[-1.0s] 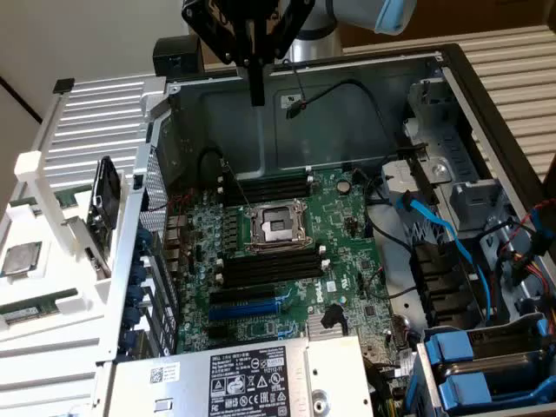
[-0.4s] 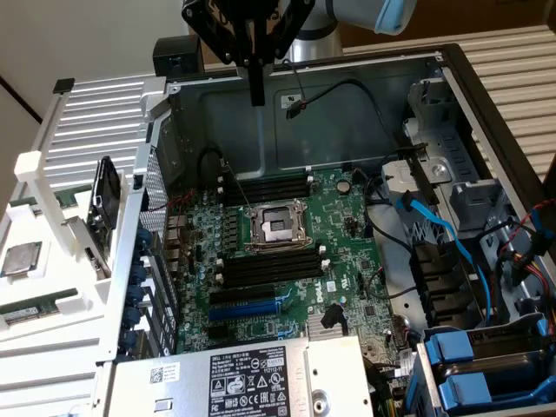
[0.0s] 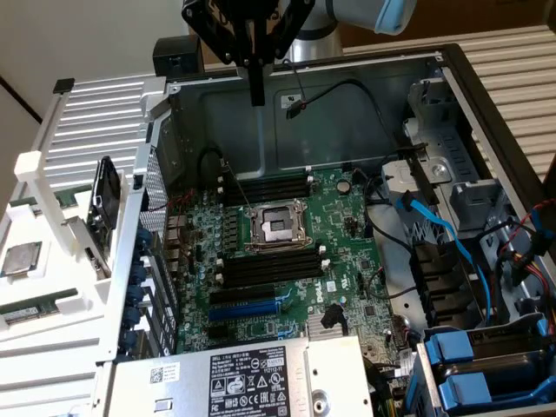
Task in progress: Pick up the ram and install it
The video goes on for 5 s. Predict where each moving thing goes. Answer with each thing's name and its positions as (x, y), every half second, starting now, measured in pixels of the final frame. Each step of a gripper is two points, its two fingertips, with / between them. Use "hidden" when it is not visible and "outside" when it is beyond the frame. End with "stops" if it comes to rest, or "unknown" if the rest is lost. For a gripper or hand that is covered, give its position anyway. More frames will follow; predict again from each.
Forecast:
black robot gripper: (255, 106)/(261, 105) (255, 106)/(261, 105) (255, 106)/(261, 105) (247, 107)/(254, 106) (237, 108)/(244, 108) (223, 110)/(230, 109) (209, 111)/(216, 110) (195, 113)/(202, 112) (175, 115)/(182, 114) (150, 117)/(157, 117) (135, 119)/(142, 118)

